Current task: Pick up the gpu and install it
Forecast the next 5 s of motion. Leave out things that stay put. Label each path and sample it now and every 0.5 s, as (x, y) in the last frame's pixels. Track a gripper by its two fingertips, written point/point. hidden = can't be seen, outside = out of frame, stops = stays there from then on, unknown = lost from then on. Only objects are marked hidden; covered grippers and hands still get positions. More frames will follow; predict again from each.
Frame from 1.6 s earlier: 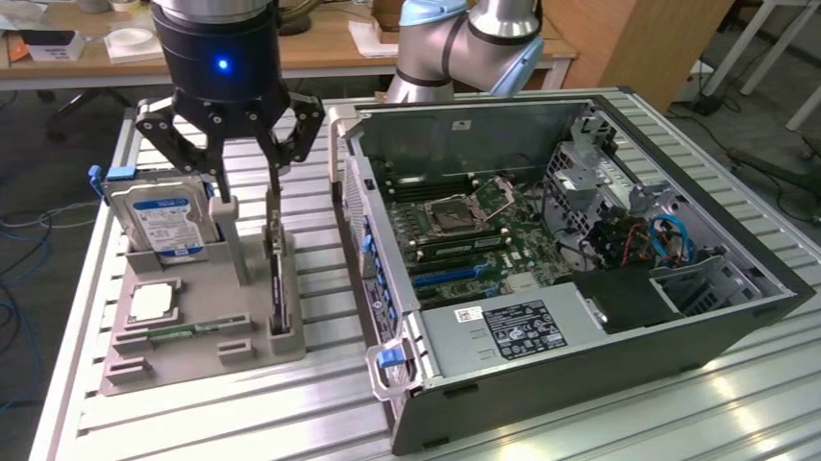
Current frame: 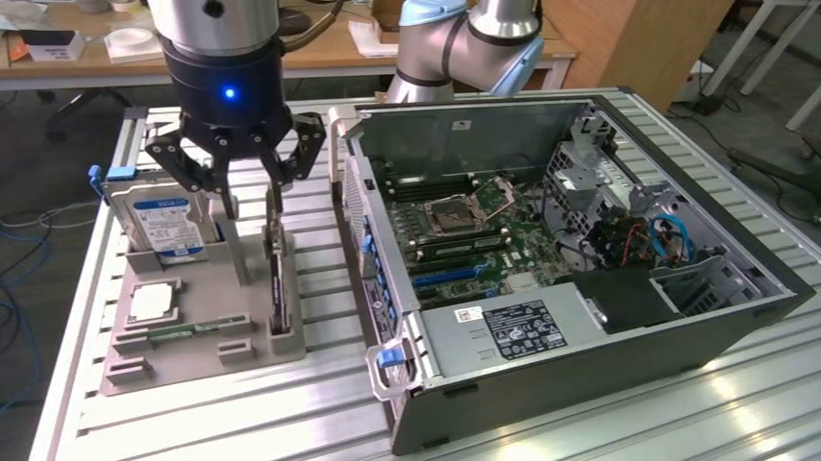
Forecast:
gripper: (277, 211)/(234, 217) (278, 213)/(235, 219) (279, 216)/(237, 222) (280, 217)/(238, 224) (280, 219)/(239, 226) (281, 221)/(239, 228) (281, 223)/(240, 231) (281, 225)/(240, 233) (282, 226)/(242, 234) stops

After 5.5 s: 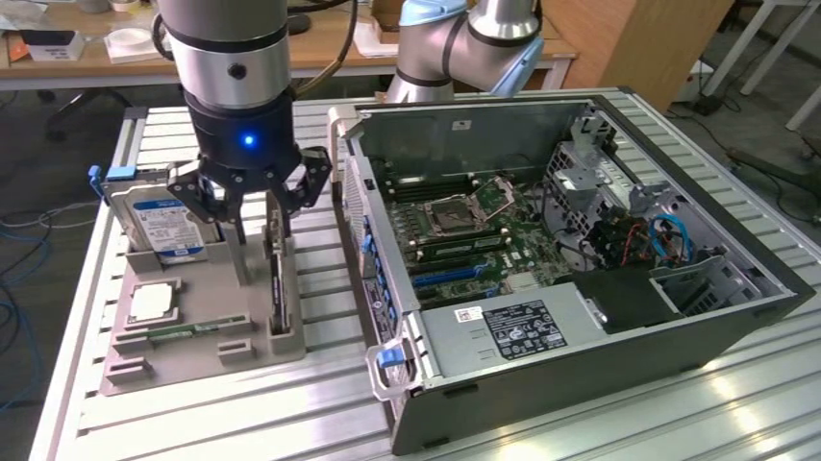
gripper: (285, 235)/(245, 242) (286, 237)/(246, 243) (286, 240)/(247, 246) (287, 243)/(247, 249) (287, 247)/(248, 253) (290, 249)/(251, 255) (291, 252)/(253, 258) (292, 256)/(254, 262) stops

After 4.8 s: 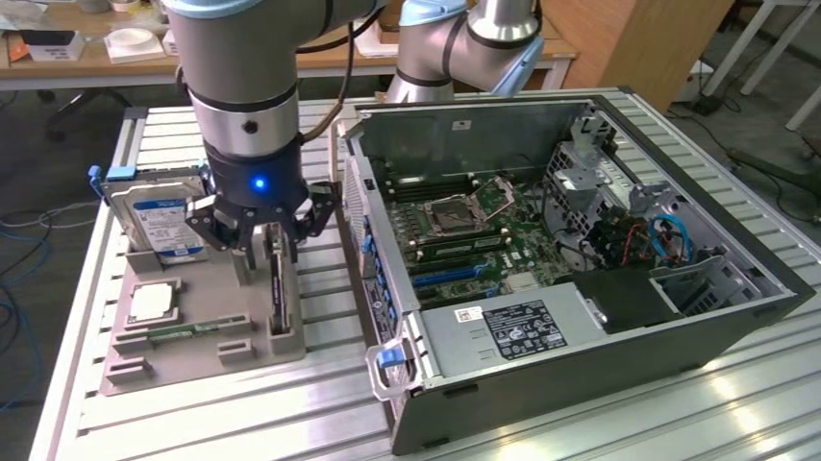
gripper: (292, 260)/(255, 266) (293, 263)/(256, 269) (293, 266)/(256, 272) (294, 269)/(257, 275) (294, 272)/(258, 278) (295, 275)/(258, 281) (295, 277)/(259, 284) (295, 280)/(260, 287) stops

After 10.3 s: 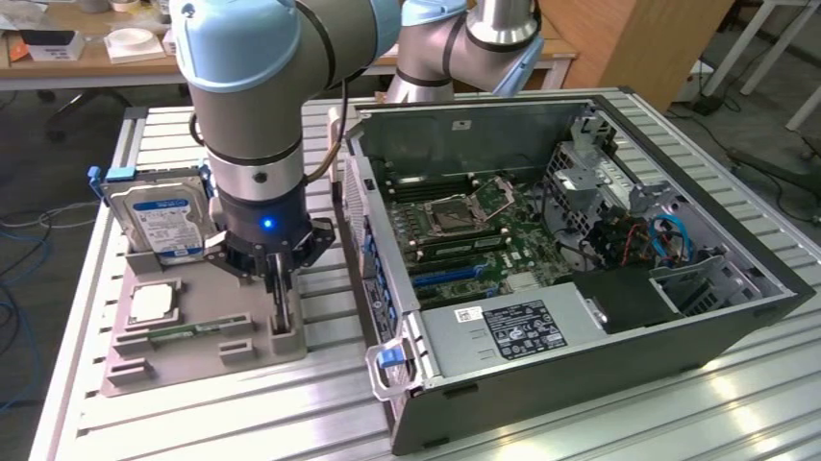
graphics card: (278, 277) (278, 275) (278, 273) (278, 270) (277, 267) (277, 265) (276, 262) (276, 260) (275, 257) (274, 254) (274, 250)
gripper: (287, 287)/(272, 290) (286, 285)/(272, 288) (286, 283)/(271, 286) (285, 281)/(271, 283) (285, 278)/(270, 281) (284, 275)/(269, 278) (284, 273)/(269, 275) (283, 270)/(268, 273) (283, 268)/(268, 271) stops

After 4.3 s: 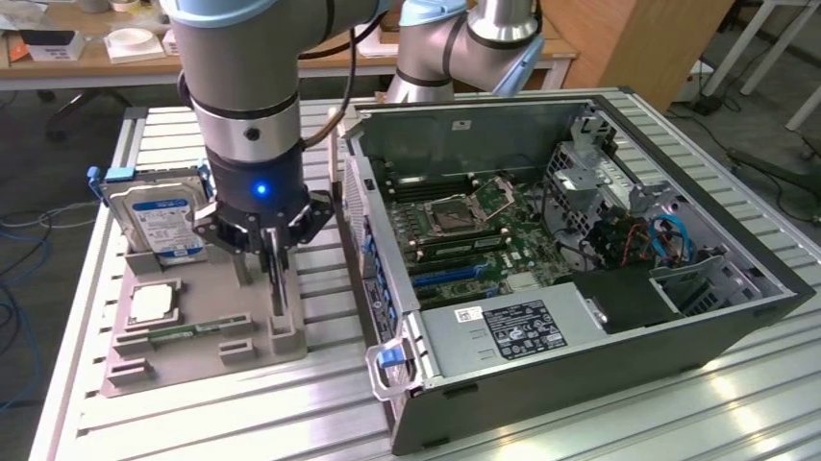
graphics card: (275, 255) (274, 252) (273, 248) (272, 245) (272, 243) (272, 241) (271, 239) (271, 237) (271, 234) (269, 230) (269, 226)
gripper: (283, 267)/(268, 269) (282, 265)/(267, 267) (282, 261)/(266, 264) (281, 258)/(266, 260) (281, 255)/(265, 257) (281, 253)/(265, 256) (281, 253)/(265, 255) (280, 251)/(264, 253) (280, 248)/(264, 250) (279, 244)/(263, 247) (278, 240)/(262, 242)

